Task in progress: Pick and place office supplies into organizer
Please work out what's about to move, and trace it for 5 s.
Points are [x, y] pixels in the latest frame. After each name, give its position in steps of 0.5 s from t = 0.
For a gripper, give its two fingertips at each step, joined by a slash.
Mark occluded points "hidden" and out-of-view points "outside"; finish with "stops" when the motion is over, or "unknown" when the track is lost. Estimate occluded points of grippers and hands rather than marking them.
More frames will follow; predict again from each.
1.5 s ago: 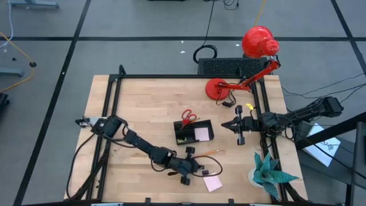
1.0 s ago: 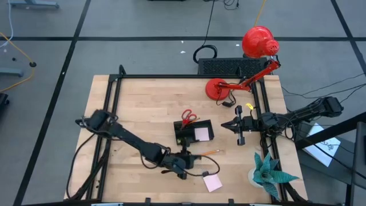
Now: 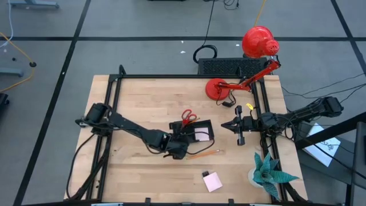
robot's left gripper: [184, 137]/[184, 137] [183, 134]/[184, 135] [184, 133]/[184, 137] [181, 127]/[181, 131] [183, 131]/[183, 135] [171, 117]/[173, 120] [168, 113]/[169, 117] [171, 106]/[172, 110] [175, 109]/[176, 113] [174, 111]/[175, 115] [172, 116]/[173, 120]

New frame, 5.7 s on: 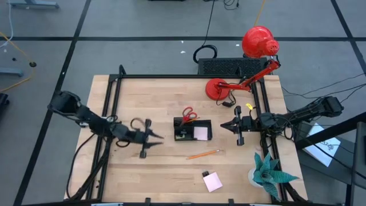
robot's left gripper: [164, 140]/[163, 145] [159, 119]/[159, 124] [152, 119]/[152, 122] [149, 121]/[149, 122] [152, 121]/[152, 122] [152, 118]/[152, 119] [152, 115]/[153, 116] stops
robot's right gripper: [221, 124]/[221, 124] [222, 125]/[222, 125] [224, 123]/[224, 123] [227, 126]/[227, 126] [216, 140]/[216, 140] [205, 161]/[203, 157] [204, 170]/[201, 163] [206, 173]/[203, 166] [204, 175]/[202, 167] stops

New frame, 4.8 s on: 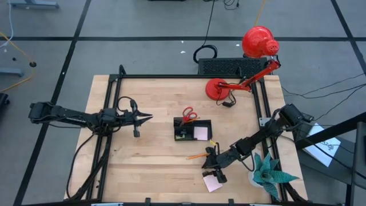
black binder clip: [205, 174] [205, 174] [202, 172] [197, 167] [186, 146] [187, 137] stops
robot's right gripper: [203, 176]/[201, 169] [204, 176]/[202, 171] [202, 171]/[201, 171] [197, 171]/[197, 171] [185, 143]/[185, 143] [183, 139]/[183, 139] [185, 137]/[185, 137] [185, 136]/[185, 135] [184, 137]/[185, 134] [197, 167]/[195, 161] [212, 189]/[211, 181]

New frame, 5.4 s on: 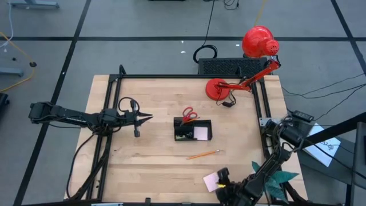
pink sticky note pad: [213, 182] [211, 180] [210, 179] [208, 178] [205, 171] [204, 163] [203, 159] [202, 166] [204, 145] [204, 132] [203, 130]
robot's right gripper: [219, 191]/[217, 184] [220, 187]/[218, 181] [216, 185]/[214, 179] [214, 182]/[214, 182] [208, 177]/[208, 177] [208, 173]/[208, 173] [208, 159]/[208, 159] [208, 169]/[208, 169] [212, 149]/[212, 149] [204, 132]/[204, 132] [205, 131]/[205, 131]

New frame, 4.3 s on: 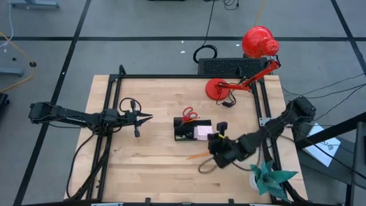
robot's left gripper: [153, 115]/[153, 117] [153, 115]/[153, 117] [153, 115]/[153, 117] [153, 115]/[153, 117] [153, 115]/[153, 117] [153, 115]/[153, 117] [153, 115]/[153, 117] [153, 114]/[153, 116] [153, 114]/[153, 116] [154, 119]/[154, 121] [172, 136]/[172, 138]
robot's right gripper: [208, 134]/[208, 134] [205, 131]/[205, 131] [204, 131]/[204, 131] [203, 136]/[203, 134] [200, 137]/[200, 133] [204, 152]/[204, 152] [204, 157]/[204, 157] [217, 138]/[217, 138] [225, 131]/[225, 131] [229, 132]/[229, 132] [230, 132]/[230, 132]

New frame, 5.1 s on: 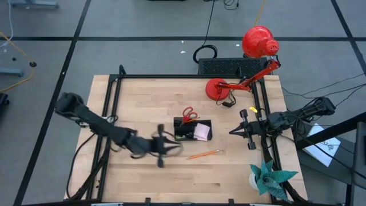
robot's left gripper: [179, 142]/[179, 144] [201, 152]/[201, 154] [207, 154]/[207, 156] [211, 157]/[211, 158] [207, 149]/[207, 151] [182, 131]/[182, 133] [163, 131]/[163, 132] [161, 135]/[161, 137] stops
robot's right gripper: [231, 132]/[231, 132] [232, 129]/[232, 129] [231, 124]/[231, 124] [231, 124]/[231, 124] [231, 126]/[231, 126] [226, 131]/[226, 131] [210, 144]/[209, 141] [212, 161]/[210, 153] [214, 160]/[213, 153] [212, 158]/[210, 152] [215, 155]/[213, 149]

